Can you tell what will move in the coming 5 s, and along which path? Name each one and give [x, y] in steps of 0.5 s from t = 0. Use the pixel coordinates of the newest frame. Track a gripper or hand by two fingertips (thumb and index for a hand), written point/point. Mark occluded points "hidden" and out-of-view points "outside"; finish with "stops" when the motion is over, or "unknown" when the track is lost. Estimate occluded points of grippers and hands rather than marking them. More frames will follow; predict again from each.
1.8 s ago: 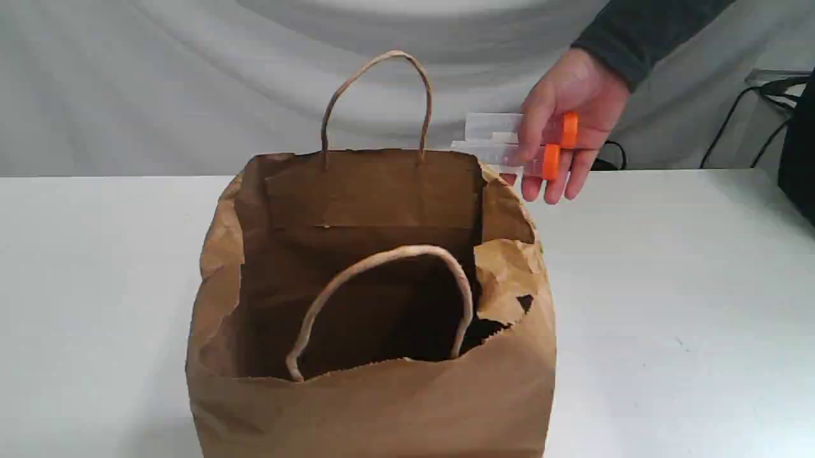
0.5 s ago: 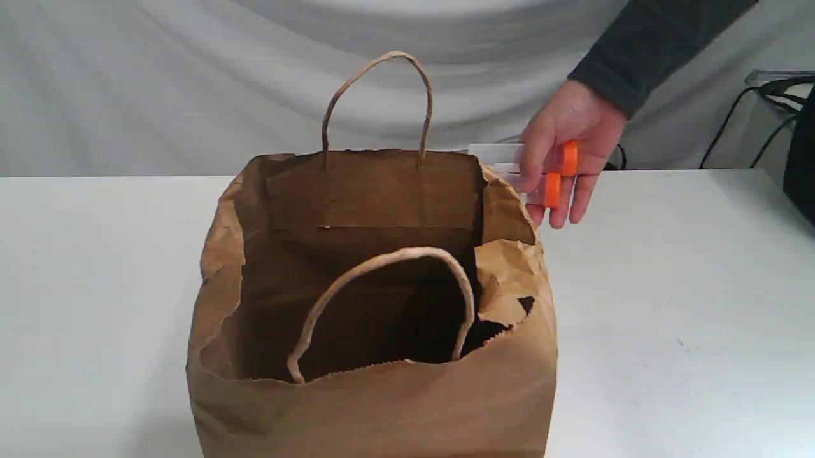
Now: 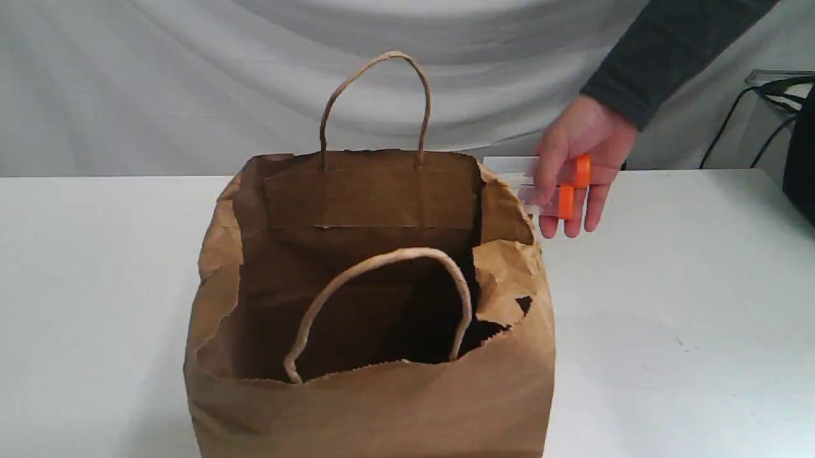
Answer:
clear tube with orange cap: [536, 172] [549, 172] [551, 159] [549, 158] [550, 163] [554, 168] [559, 168] [563, 174] [558, 167] [558, 163] [554, 157]
clear tube with orange cap: [520, 200] [534, 200] [536, 190] [532, 187] [535, 191] [540, 197] [545, 197] [550, 204] [544, 197] [544, 193] [539, 187]
left gripper: outside [106, 188]/[107, 229] [180, 221]/[180, 335] [318, 263]/[344, 355] [318, 249]/[343, 319] [326, 270]/[344, 321] [355, 294]/[371, 337] [360, 276]/[363, 294] [359, 271]/[363, 286] [358, 265]/[361, 280] [357, 260]/[360, 275]
human hand: [541, 205]/[528, 218] [555, 207]/[536, 226] [558, 195]/[536, 215] [555, 192]/[535, 211] [558, 196]/[536, 216] [563, 204]/[540, 223] [568, 205]/[545, 223] [572, 210]/[549, 230] [567, 202]/[542, 222] [566, 199]/[542, 218] [561, 194]/[538, 213]

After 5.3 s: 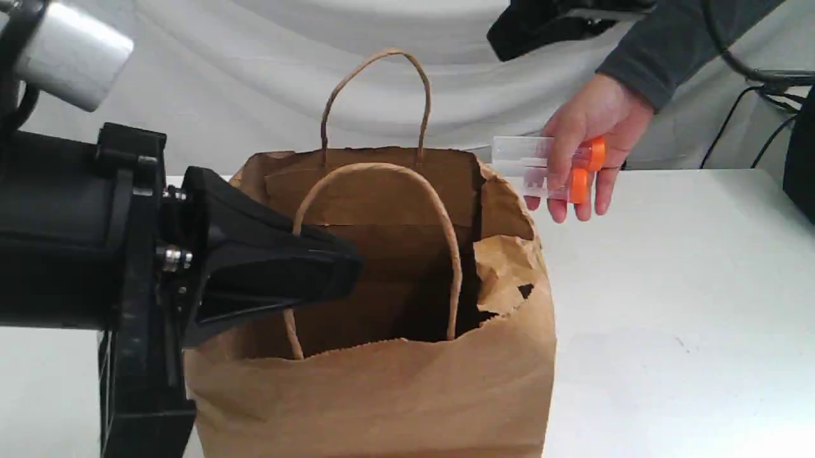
brown paper bag with handles: [372, 327] [372, 327] [373, 325] [377, 313] [367, 300] [330, 301] [293, 302] [274, 301] [315, 237] [355, 205] [364, 244]
clear tube with orange cap: [549, 151] [535, 139] [525, 126] [525, 116] hidden hidden hidden [407, 25] hidden hidden hidden
clear tube with orange cap: [532, 182] [518, 168] [506, 155] [504, 148] hidden hidden hidden [378, 89] hidden hidden hidden
left gripper: [357, 258]/[359, 274] [357, 258]/[359, 274] [357, 258]/[359, 274] [357, 258]/[359, 274] [359, 234]/[362, 251] [363, 169]/[365, 186] [367, 105]/[368, 120] [369, 66]/[369, 81] [342, 75]/[341, 89] [277, 114]/[276, 127] [248, 134]/[248, 147]
right gripper: [497, 55]/[502, 51] [458, 128]/[468, 123] [427, 186]/[441, 180] [429, 181]/[438, 176] [422, 165]/[430, 162] [422, 172]/[431, 168] [423, 178]/[431, 174] [424, 182]/[432, 178] [439, 114]/[447, 109] [457, 85]/[465, 80] [468, 128]/[476, 122]
human hand: [555, 188]/[532, 207] [538, 171]/[517, 191] [524, 156]/[505, 177] [522, 149]/[504, 170] [516, 134]/[499, 159] [492, 126]/[437, 111] [468, 119]/[376, 62] [453, 114]/[339, 33] outside outside outside

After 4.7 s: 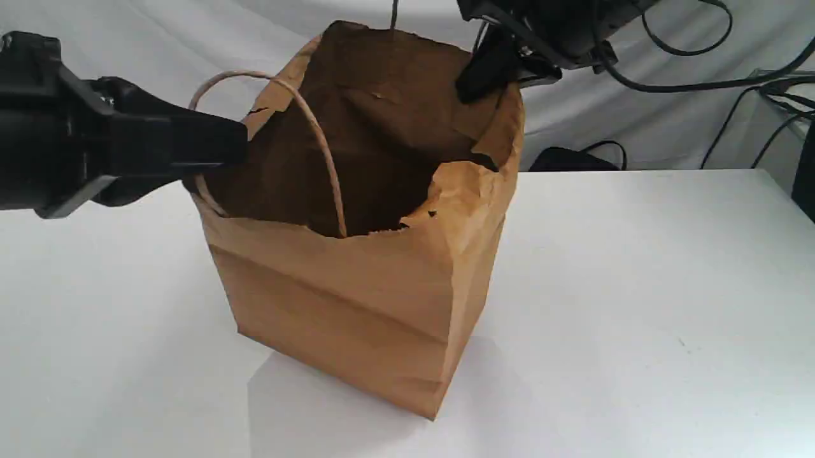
brown paper bag with handles: [364, 211] [364, 266] stops
left gripper: [246, 136]/[246, 149] [250, 132]/[250, 145] [266, 134]/[266, 149] [250, 123]/[250, 136] [242, 123]/[242, 136] [243, 132]/[243, 146] [138, 97]/[174, 124] outside outside outside outside
right gripper: [462, 95]/[470, 90] [471, 150]/[480, 144] [469, 149]/[478, 142] [456, 129]/[493, 133] [484, 120]/[530, 122] [509, 71]/[561, 70] [536, 28]/[588, 24] [572, 69]/[597, 61] [689, 121]/[694, 106] outside outside

